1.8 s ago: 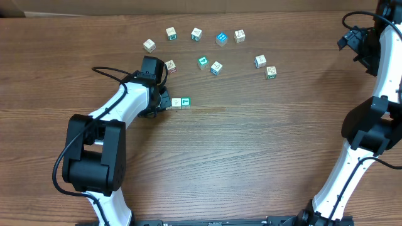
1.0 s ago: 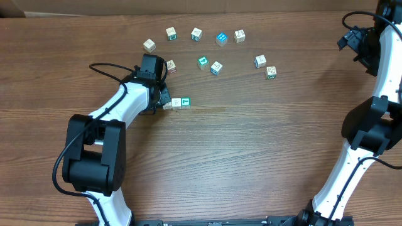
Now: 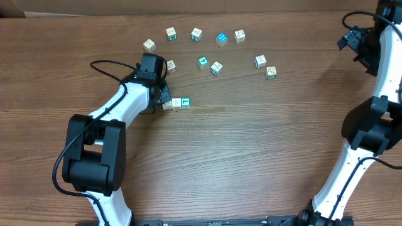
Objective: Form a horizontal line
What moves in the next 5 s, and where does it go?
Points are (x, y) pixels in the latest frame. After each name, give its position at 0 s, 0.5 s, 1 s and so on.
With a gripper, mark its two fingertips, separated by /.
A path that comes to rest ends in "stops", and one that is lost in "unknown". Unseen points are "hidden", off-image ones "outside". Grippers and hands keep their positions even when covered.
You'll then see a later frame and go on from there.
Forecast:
robot's left gripper: (156, 97)/(157, 97) (158, 96)/(159, 95) (157, 87)/(160, 87) (160, 86)/(161, 86) (164, 87)/(164, 87) (165, 90)/(166, 90) stops

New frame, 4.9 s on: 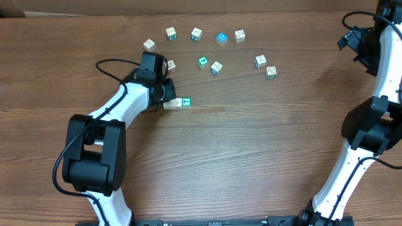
robot's left gripper: (166, 93)/(166, 93) (166, 93)/(166, 93) (164, 92)/(166, 92) (153, 89)/(160, 87) (136, 93)/(163, 86) (136, 93)/(163, 86) (136, 93)/(163, 86) (136, 93)/(163, 86) (136, 93)/(163, 86) (138, 81)/(164, 74) (131, 35)/(139, 31)

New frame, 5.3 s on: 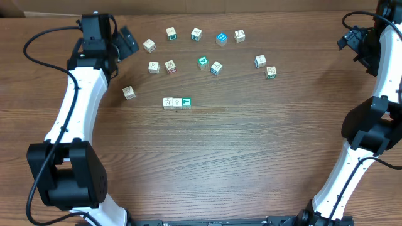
white block with green side: (129, 93) (129, 93) (129, 93) (129, 94) (131, 94) (132, 95) (134, 96) (134, 97) (134, 98) (133, 98) (138, 98)
robot's left gripper: (101, 57)/(127, 41) (108, 80)/(135, 72) (114, 90)/(139, 83) (124, 88)/(131, 86) (128, 88)/(132, 86) (126, 88)/(145, 83) (130, 88)/(139, 85) (129, 96)/(142, 91) (130, 101)/(141, 97) (129, 98)/(139, 95) (132, 97)/(139, 95)

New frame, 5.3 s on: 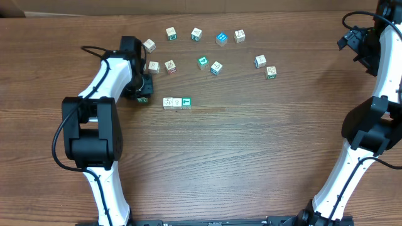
white block with green side: (142, 98) (145, 98) (145, 99) (146, 99) (147, 99) (148, 99) (150, 100) stops
robot's left gripper: (139, 96)/(147, 95) (141, 96)/(148, 95) (142, 98)/(149, 97) (143, 98)/(150, 96) (144, 98)/(151, 96) (145, 97)/(150, 96) (147, 99)/(153, 97) (147, 99)/(161, 96) (144, 92)/(158, 88) (138, 91)/(152, 87) (134, 92)/(139, 90)

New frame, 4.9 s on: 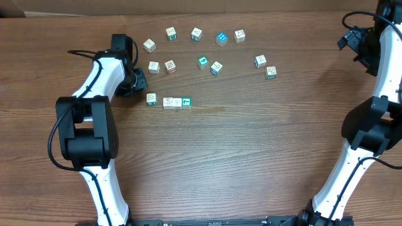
robot's left gripper: (134, 92)/(139, 90) (141, 89)/(141, 89) (147, 89)/(150, 89) (149, 94)/(149, 94) (150, 94)/(151, 94) (156, 94)/(156, 94) (149, 91)/(150, 91) (145, 96)/(145, 96) (143, 103)/(143, 103) (145, 100)/(145, 100) (150, 99)/(150, 99)

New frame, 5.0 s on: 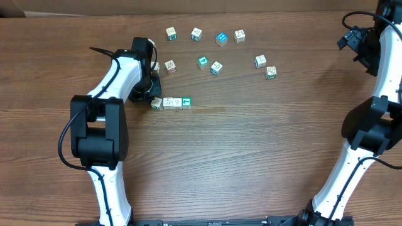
robot's left gripper: (150, 99)/(150, 99) (150, 100)/(150, 100) (150, 102)/(150, 102) (150, 102)/(150, 102) (151, 102)/(151, 102) (152, 103)/(152, 103) (149, 113)/(149, 113) (154, 120)/(154, 120) (157, 117)/(157, 117) (158, 119)/(158, 119) (143, 105)/(143, 105)

